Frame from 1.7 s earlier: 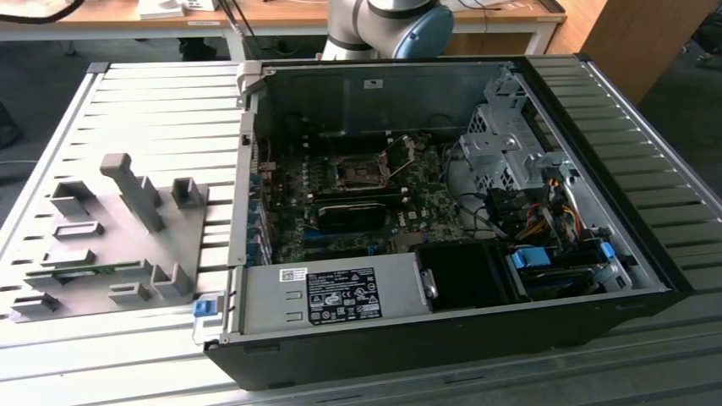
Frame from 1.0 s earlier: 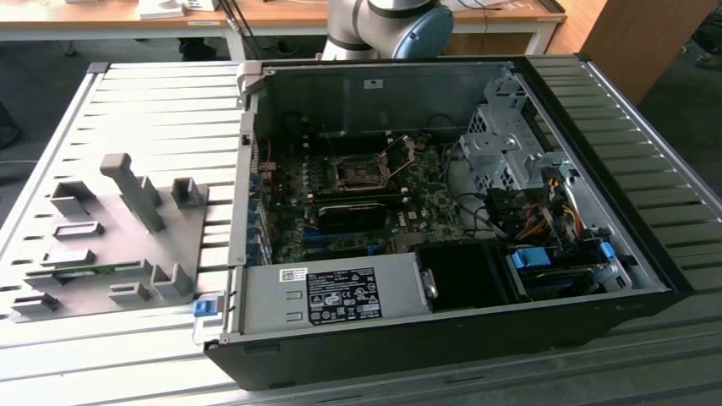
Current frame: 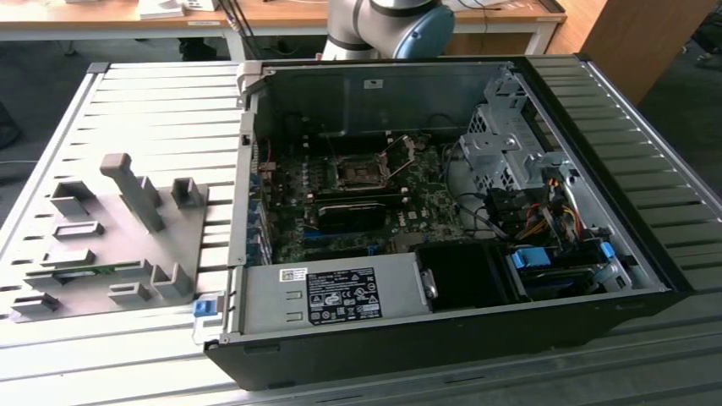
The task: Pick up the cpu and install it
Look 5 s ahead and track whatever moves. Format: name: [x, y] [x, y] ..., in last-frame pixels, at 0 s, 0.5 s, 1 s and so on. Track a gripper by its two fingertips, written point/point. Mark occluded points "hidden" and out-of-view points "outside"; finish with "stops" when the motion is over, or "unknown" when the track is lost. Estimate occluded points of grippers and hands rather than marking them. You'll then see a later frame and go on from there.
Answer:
square silver CPU: hidden hidden hidden hidden [0, 114] [0, 114] [0, 114] [4, 113] [8, 113] [14, 113] [20, 113]
gripper: outside [1, 138]/outside [10, 138]/outside [15, 137]/outside [21, 136]/outside [27, 136]/outside [32, 135]/outside [38, 135]/outside [43, 134]/outside [50, 134]/[3, 138] [56, 133]/[8, 137]

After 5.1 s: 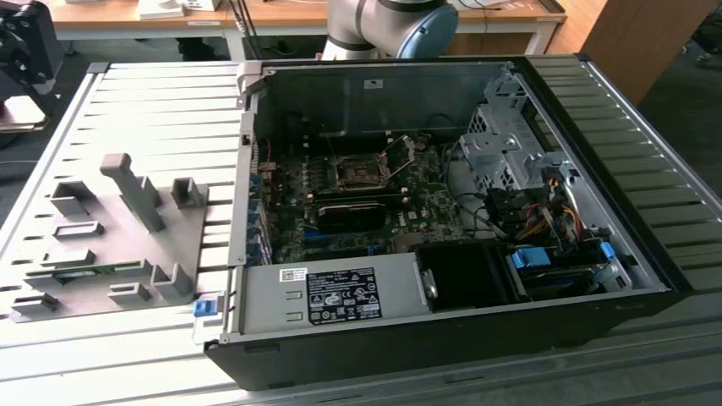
square silver CPU: [21, 113] [28, 112] [35, 112] [42, 112] [51, 112] [58, 112] [65, 111] [72, 111] [79, 110] [86, 110] [93, 109]
gripper: [57, 133]/[10, 137] [66, 133]/[19, 136] [74, 132]/[27, 136] [78, 132]/[32, 136] [86, 131]/[39, 135] [93, 131]/[47, 135] [100, 130]/[54, 134] [106, 130]/[60, 134] [113, 130]/[67, 133] [119, 129]/[74, 133] [125, 129]/[80, 132]

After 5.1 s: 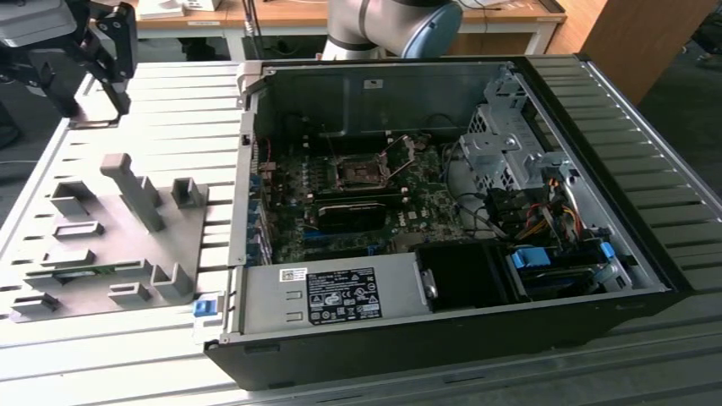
square silver CPU: [95, 109] [102, 109] [109, 109] [116, 109] [124, 109] [131, 109] [139, 108] [146, 108] [152, 108] [159, 108] [167, 108]
gripper: [126, 129]/[81, 132] [133, 128]/[88, 132] [140, 128]/[95, 131] [147, 127]/[102, 131] [153, 127]/[109, 130] [160, 126]/[115, 130] [167, 126]/[123, 129] [173, 126]/[129, 129] [180, 125]/[136, 128] [187, 124]/[143, 128] [194, 124]/[150, 128]

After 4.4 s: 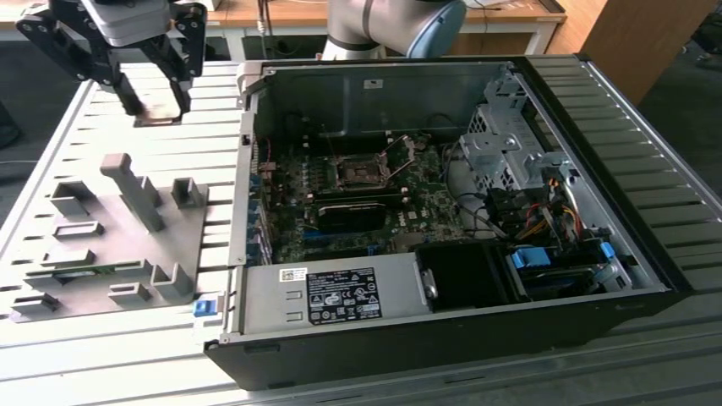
square silver CPU: [158, 108] [165, 108] [172, 108] [179, 107] [187, 107] [196, 107] [205, 107] [214, 107] [225, 106] [234, 105] [244, 105]
gripper: [185, 125]/[142, 128] [192, 124]/[149, 128] [199, 124]/[155, 127] [205, 123]/[162, 127] [212, 123]/[169, 126] [219, 122]/[176, 126] [226, 122]/[184, 125] [239, 121]/[197, 124] [249, 120]/[207, 123] [258, 119]/[216, 122] [267, 118]/[226, 121]

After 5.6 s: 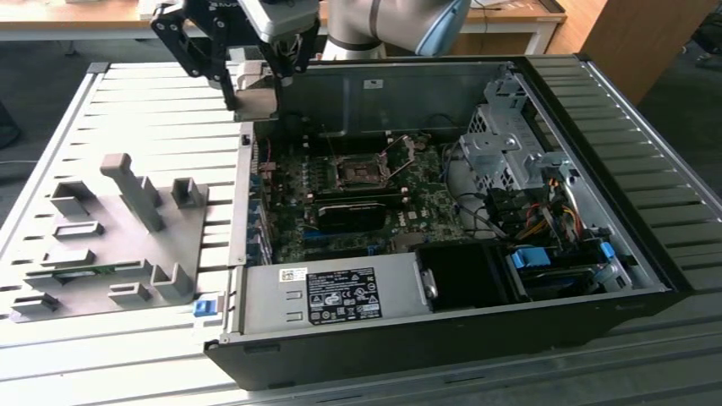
square silver CPU: [256, 104] [265, 103] [273, 103] [281, 102] [289, 102] [297, 101] [305, 101] [314, 101] [322, 101] [330, 100] [337, 100]
gripper: [278, 117]/[237, 120] [286, 116]/[245, 119] [294, 115]/[254, 118] [302, 114]/[261, 118] [310, 114]/[270, 117] [318, 113]/[278, 116] [326, 112]/[286, 115] [333, 111]/[294, 114] [341, 111]/[302, 114] [349, 110]/[310, 113] [357, 110]/[318, 113]

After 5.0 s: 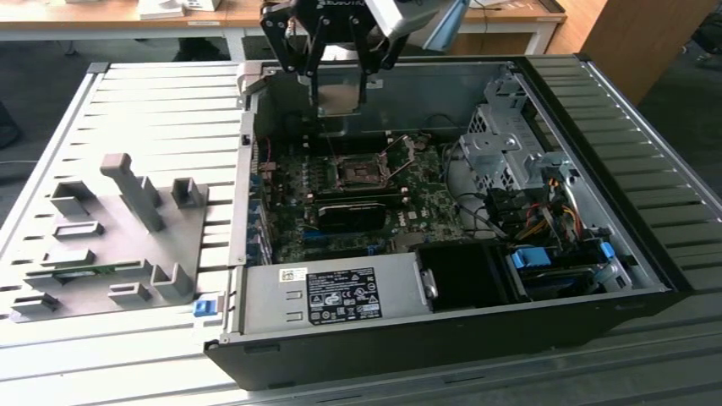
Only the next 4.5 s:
square silver CPU: [337, 100] [348, 100] [358, 99] [364, 95] [371, 92] [379, 89] [387, 87] [396, 85] [404, 82] [410, 81]
gripper: [357, 110]/[318, 113] [367, 109]/[328, 112] [377, 108]/[339, 111] [383, 103]/[346, 106] [387, 99]/[350, 102] [396, 95]/[360, 98] [406, 91]/[371, 94] [418, 88]/[384, 91] stops

